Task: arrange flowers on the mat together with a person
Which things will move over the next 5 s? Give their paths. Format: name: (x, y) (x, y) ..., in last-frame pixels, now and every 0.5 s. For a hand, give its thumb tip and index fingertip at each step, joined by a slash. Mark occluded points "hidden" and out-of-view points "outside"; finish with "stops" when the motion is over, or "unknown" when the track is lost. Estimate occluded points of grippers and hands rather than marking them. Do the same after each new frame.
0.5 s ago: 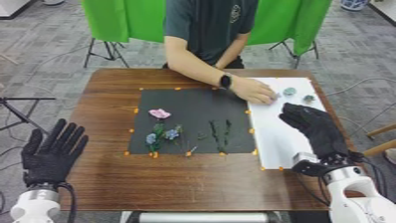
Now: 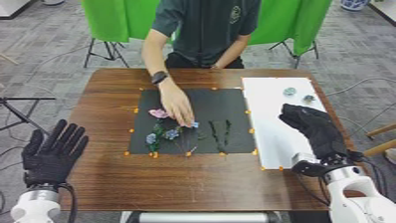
left robot hand: (37, 131)/(62, 121) (40, 132)/(65, 122) (43, 132)/(68, 122) (49, 133)/(73, 124) (49, 133)/(73, 124) (49, 133)/(72, 124) (47, 132)/(70, 123) (46, 132)/(69, 123) stops
right robot hand: (281, 116)/(285, 107) (285, 115)/(291, 98) (289, 114)/(296, 90) (293, 109)/(303, 85) (298, 108)/(303, 92) (300, 107)/(301, 98) (281, 108)/(281, 98) (234, 109)/(231, 99) (228, 115)/(223, 104) (222, 121)/(216, 108) (222, 122)/(215, 109)
human hand with watch on the left: (187, 121)/(192, 125) (183, 98)/(183, 101) (179, 74)/(174, 78) (179, 66)/(172, 69) stops

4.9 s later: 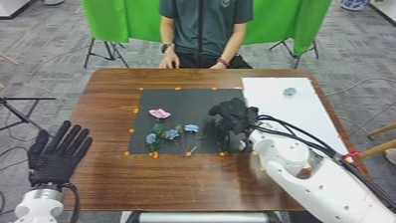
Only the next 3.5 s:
pale green flower: (290, 92) hidden hidden hidden hidden (289, 91) (270, 107) (241, 132)
left robot hand: (43, 131)/(67, 123) (43, 132)/(66, 123) (42, 133)/(66, 123) (40, 130)/(64, 119) (37, 124)/(62, 113) (34, 119)/(61, 109) (36, 119)/(62, 108) (40, 119)/(66, 108)
right robot hand: (217, 126)/(210, 112) (240, 109)/(235, 96) (263, 93)/(260, 80) (278, 89)/(278, 78) (289, 95)/(292, 86) (299, 101)/(304, 93) (293, 109)/(297, 102) (276, 115)/(279, 108)
human hand with watch on the left: (178, 66)/(171, 69) (178, 66)/(171, 69) (178, 66)/(171, 69) (196, 65)/(193, 68) (227, 64)/(231, 67) (261, 74)/(268, 76) (269, 105)/(274, 107) (245, 128)/(249, 136)

